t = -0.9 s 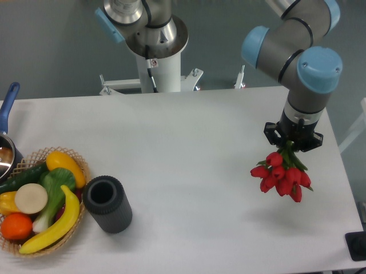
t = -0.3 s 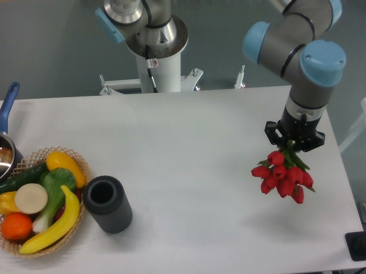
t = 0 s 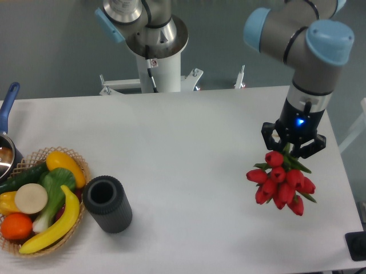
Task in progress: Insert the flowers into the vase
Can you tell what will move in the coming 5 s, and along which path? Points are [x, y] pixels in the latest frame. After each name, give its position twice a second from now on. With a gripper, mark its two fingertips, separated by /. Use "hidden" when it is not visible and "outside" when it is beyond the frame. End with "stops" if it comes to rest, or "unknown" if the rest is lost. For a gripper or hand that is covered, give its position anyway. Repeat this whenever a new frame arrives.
red tulip bouquet: [283, 174] [242, 184] [193, 173] [153, 161] [120, 152] [97, 148] [84, 148] [86, 158] [89, 171] [92, 178] [95, 184]
gripper: [284, 163]/[284, 163] [236, 182]/[236, 182] [183, 184]/[183, 184] [148, 166]/[148, 166] [120, 179]/[120, 179] [95, 162]/[95, 162] [82, 166]/[82, 165] [88, 175]/[87, 173] [90, 183]/[88, 180] [96, 192]/[94, 186] [109, 204]/[96, 177]

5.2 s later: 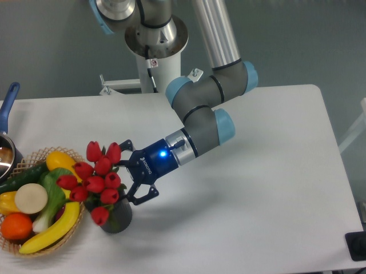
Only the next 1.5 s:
gripper: [115, 205]/[97, 171] [126, 202]/[107, 169] [160, 182]/[135, 154] [231, 169]/[200, 152]

